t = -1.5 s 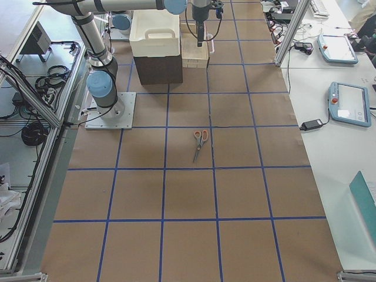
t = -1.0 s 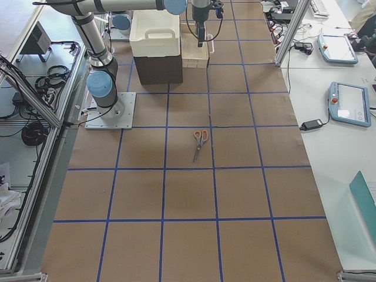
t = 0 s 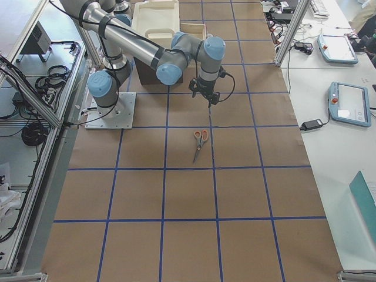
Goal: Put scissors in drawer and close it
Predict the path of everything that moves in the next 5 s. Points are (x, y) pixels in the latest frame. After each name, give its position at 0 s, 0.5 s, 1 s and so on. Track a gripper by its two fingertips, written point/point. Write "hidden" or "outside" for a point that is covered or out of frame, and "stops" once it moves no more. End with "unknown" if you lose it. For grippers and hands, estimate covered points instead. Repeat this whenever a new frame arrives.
orange-handled scissors: (200, 143) (200, 143) (200, 143) (200, 143) (200, 144) (202, 143) (209, 131) (217, 119) (222, 95) (223, 54) (215, 38)
robot's right gripper: (195, 97)/(209, 106) (198, 131)/(214, 137) (196, 139)/(212, 142) (195, 141)/(210, 144) (196, 145)/(207, 147) (199, 146)/(204, 147) (202, 143)/(204, 143) (210, 135)/(212, 136) (225, 98)/(227, 98) (227, 58)/(229, 58) (214, 36)/(215, 36)

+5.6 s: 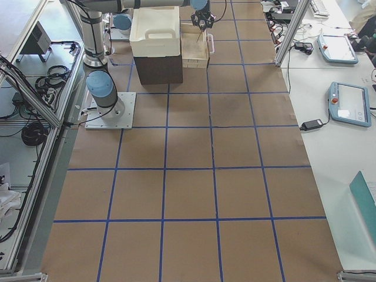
orange-handled scissors: (201, 27) (198, 34) (197, 37) (196, 39) (196, 41) (195, 42) stops
robot's right gripper: (202, 32)/(204, 33) (198, 39)/(199, 39) (197, 42)/(198, 42) (196, 42)/(198, 42) (197, 44)/(198, 44) (196, 45)/(197, 45) (193, 45)/(199, 45) (191, 43)/(202, 44) (194, 37)/(206, 38) (203, 36)/(216, 40) (212, 56)/(225, 61)

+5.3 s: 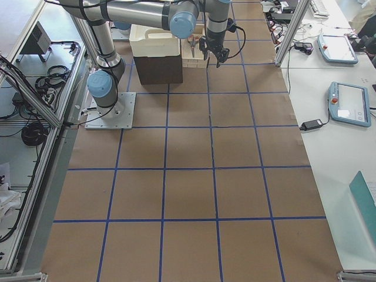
orange-handled scissors: (193, 45) (193, 45) (193, 45) (193, 45) (193, 45) (193, 45) (193, 45) (193, 44) (190, 44) (186, 43) (182, 43)
wooden drawer with white handle: (195, 45) (195, 45) (195, 45) (195, 45) (195, 45) (195, 45) (195, 45) (194, 45) (192, 44) (189, 44) (185, 44)
robot's left gripper: outside outside/(221, 2) (223, 13)/(226, 21) (223, 33)/(227, 41) (217, 40)/(221, 48) (214, 38)/(218, 47) (212, 36)/(216, 45) (210, 34)/(214, 43) (207, 32)/(210, 41) (203, 30)/(207, 39) (199, 28)/(203, 38)
robot's right gripper: (206, 59)/(218, 66) (207, 58)/(212, 68) (206, 49)/(208, 59) (209, 46)/(209, 55) (210, 40)/(209, 52) stops

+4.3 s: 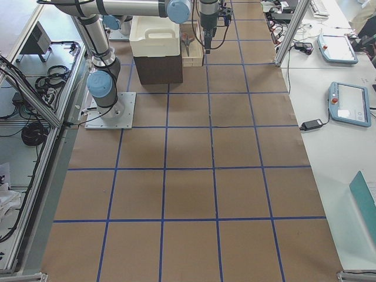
orange-handled scissors: (187, 43) (183, 43) (180, 43) hidden hidden hidden hidden hidden hidden hidden hidden
wooden drawer with white handle: (190, 44) (186, 44) (182, 44) (178, 44) (174, 44) (172, 44) stops
robot's left gripper: (204, 30)/(208, 40) (200, 28)/(204, 38) (197, 28)/(200, 38) (193, 28)/(196, 39) (189, 28)/(192, 39) (187, 28)/(190, 39) (186, 27)/(189, 39) (189, 27)/(191, 38) (207, 21)/(211, 30) (221, 0)/(224, 7) outside

